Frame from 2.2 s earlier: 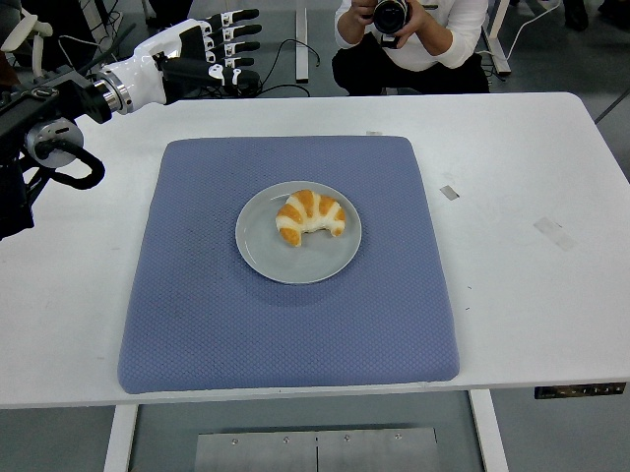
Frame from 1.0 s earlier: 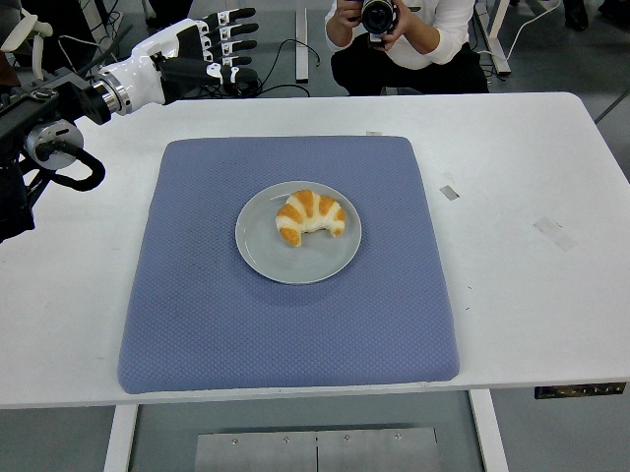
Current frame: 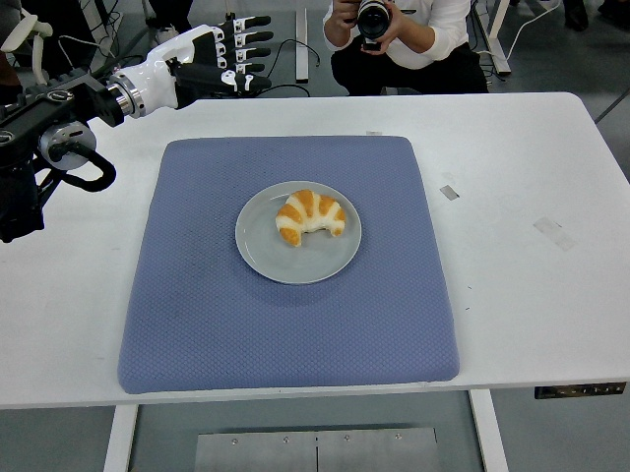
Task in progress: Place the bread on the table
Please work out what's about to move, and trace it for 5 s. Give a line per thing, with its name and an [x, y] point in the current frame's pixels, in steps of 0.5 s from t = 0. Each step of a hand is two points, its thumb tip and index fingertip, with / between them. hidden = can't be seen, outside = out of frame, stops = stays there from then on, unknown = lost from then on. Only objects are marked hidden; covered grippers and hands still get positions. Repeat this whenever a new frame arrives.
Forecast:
croissant bread: [310, 215] [310, 215] [310, 215] [310, 215] [310, 215] [310, 215] [310, 215] [310, 216] [310, 219] [310, 223] [311, 229]
black and white robot hand: [271, 84]/[271, 20] [300, 117]/[313, 46] [313, 148]/[338, 77] [308, 180]/[341, 112] [300, 210]/[337, 148] [299, 224]/[334, 163] [296, 232]/[330, 171] [299, 240]/[331, 180] [302, 240]/[332, 186] [303, 237]/[331, 191] [304, 233]/[330, 196]

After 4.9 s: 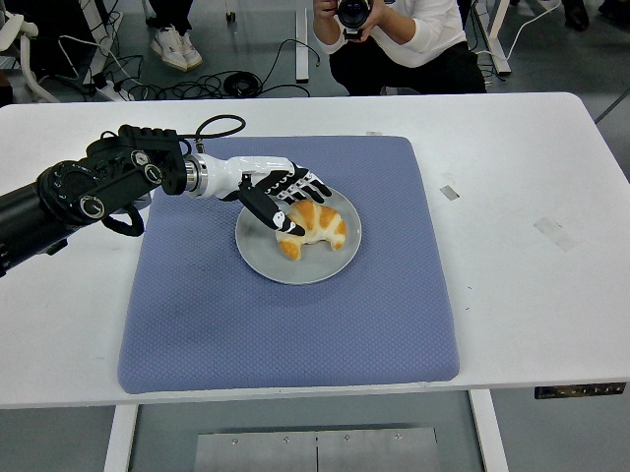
croissant bread: [311, 227] [311, 233] [309, 232] [309, 207] [270, 168] [217, 154] [188, 162] [176, 174] [162, 186] stops
black and white robot hand: [304, 233]/[331, 195] [304, 231]/[329, 201] [304, 227]/[325, 204] [304, 201]/[324, 178] [264, 161]/[281, 137] [211, 146]/[225, 121] [181, 154]/[194, 128] [175, 163]/[188, 134] [174, 166]/[187, 130] [175, 162]/[185, 114] [179, 144]/[182, 86]

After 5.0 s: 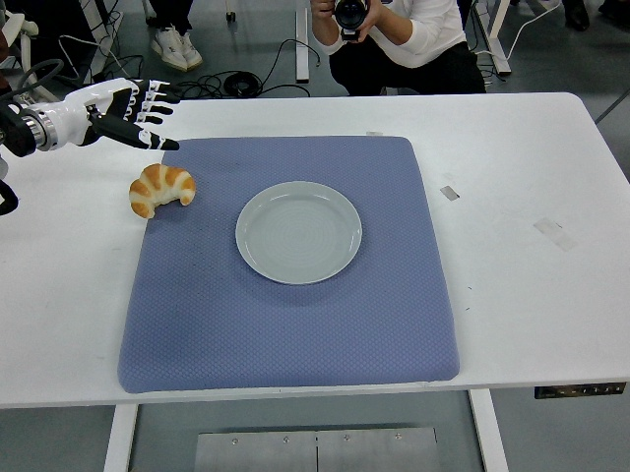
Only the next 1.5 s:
black and white robot hand: [179, 147]/[182, 88] [181, 82]/[174, 28] [165, 27]/[145, 0] [153, 7]/[125, 0]

